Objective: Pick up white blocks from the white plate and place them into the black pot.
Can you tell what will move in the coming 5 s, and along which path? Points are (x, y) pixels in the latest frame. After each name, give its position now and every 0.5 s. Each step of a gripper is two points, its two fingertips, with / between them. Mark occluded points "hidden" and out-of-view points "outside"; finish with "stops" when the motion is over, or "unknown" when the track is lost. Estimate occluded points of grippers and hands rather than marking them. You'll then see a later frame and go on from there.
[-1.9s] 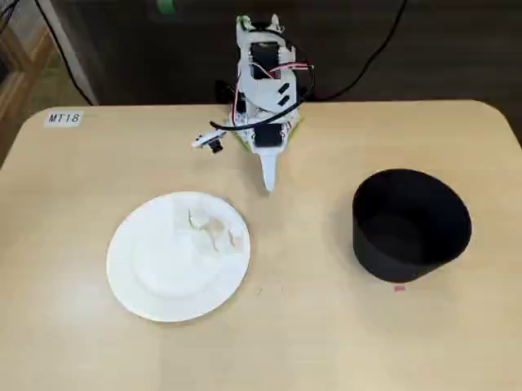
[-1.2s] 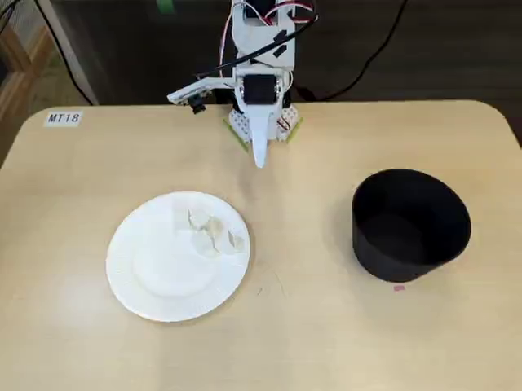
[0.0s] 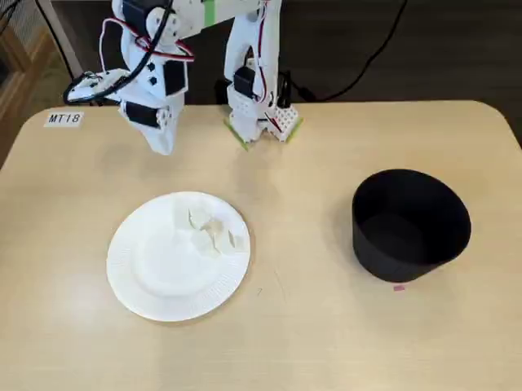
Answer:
white block: (182, 218) (182, 218) (182, 218) (182, 218) (182, 218) (172, 232) (239, 244) (362, 236) (375, 228) (388, 220) (388, 220)
white robot gripper: (169, 152)/(167, 155) (185, 173)/(182, 179) (183, 184)/(172, 212) (183, 198)/(172, 234) (185, 210)/(176, 243) (174, 229)/(168, 251) (238, 242)/(238, 252) (352, 234)/(358, 237) (357, 220)/(362, 223) (361, 207)/(365, 209) (265, 216)/(266, 219)

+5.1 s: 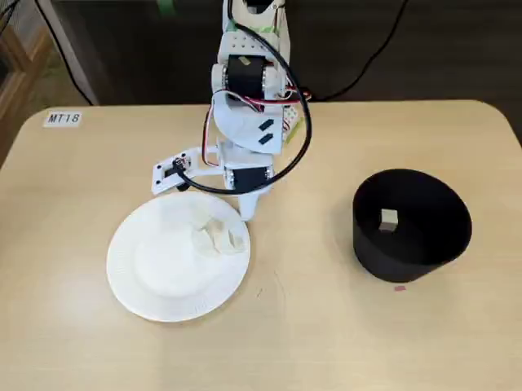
white block: (223, 241) (223, 241) (223, 241) (223, 241) (221, 238) (311, 246) (392, 223) (416, 215) (414, 230) (413, 246) (413, 246)
white robot gripper: (246, 218)/(246, 221) (235, 219)/(235, 236) (226, 224)/(224, 248) (221, 230)/(217, 256) (220, 234)/(218, 252) (304, 245)/(313, 251) (383, 224)/(400, 224) (361, 210)/(375, 209) (283, 214)/(290, 216) (206, 219)/(204, 223) (201, 222)/(195, 243)

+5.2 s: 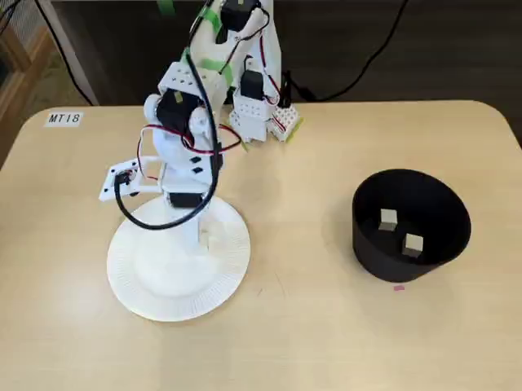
white block: (200, 243) (200, 243) (200, 243) (196, 242) (193, 242) (183, 263) (321, 215) (419, 180) (395, 208) (374, 237) (373, 235)
white robot gripper: (199, 223)/(191, 251) (202, 227)/(194, 258) (206, 231)/(199, 263) (201, 235)/(194, 257) (195, 239)/(188, 251) (185, 261)/(178, 275) (317, 215)/(329, 223) (412, 182)/(436, 184) (398, 196)/(422, 198) (348, 214)/(363, 216) (256, 194)/(255, 197)

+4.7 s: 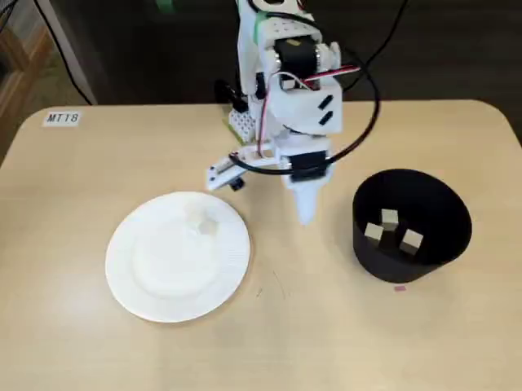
white block: (410, 242) (410, 242) (410, 242) (410, 242) (410, 242) (410, 242) (410, 242) (410, 242) (410, 242) (410, 242) (415, 230)
white block: (196, 218) (196, 218) (196, 218) (196, 218) (195, 218) (177, 245) (188, 269) (279, 230) (370, 190) (418, 257) (415, 260)
white robot gripper: (304, 222)/(306, 225) (223, 176)/(221, 178) (212, 175)/(181, 216) (209, 193)/(182, 227) (205, 206)/(184, 230) (188, 236)/(165, 253) (199, 258)/(174, 273) (281, 225)/(274, 233) (364, 192)/(374, 192) (401, 200)/(444, 184) (254, 143)/(253, 146)

